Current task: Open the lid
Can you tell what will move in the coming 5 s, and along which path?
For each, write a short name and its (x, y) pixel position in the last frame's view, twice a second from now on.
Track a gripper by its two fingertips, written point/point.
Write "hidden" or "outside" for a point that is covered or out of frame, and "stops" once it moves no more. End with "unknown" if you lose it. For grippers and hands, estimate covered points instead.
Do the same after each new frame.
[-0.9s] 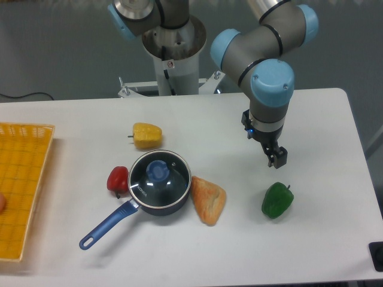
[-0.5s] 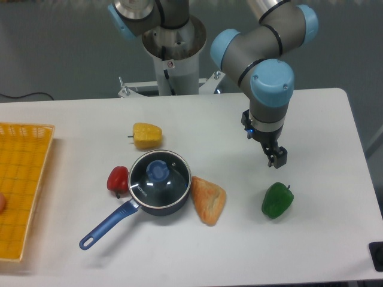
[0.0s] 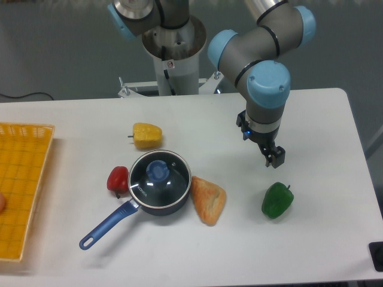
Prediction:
gripper: (269, 163)/(248, 139) (261, 166)/(236, 145) (233, 177)/(206, 157) (206, 179)/(178, 161) (192, 177)/(168, 155) (179, 185)/(159, 160) (172, 186)/(152, 162) (169, 185)/(149, 161) (168, 184)/(149, 161) (167, 182)/(151, 163) (166, 182)/(151, 165)

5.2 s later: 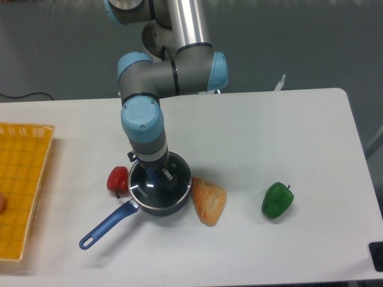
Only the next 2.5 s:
glass lid with blue knob: (160, 180) (161, 182) (164, 183) (172, 180) (181, 176) (184, 175)
gripper: (166, 182)/(152, 166) (167, 182)/(153, 167) (170, 184)/(157, 169) (178, 181)/(165, 166) (188, 176)/(176, 161) (191, 174)/(179, 159)

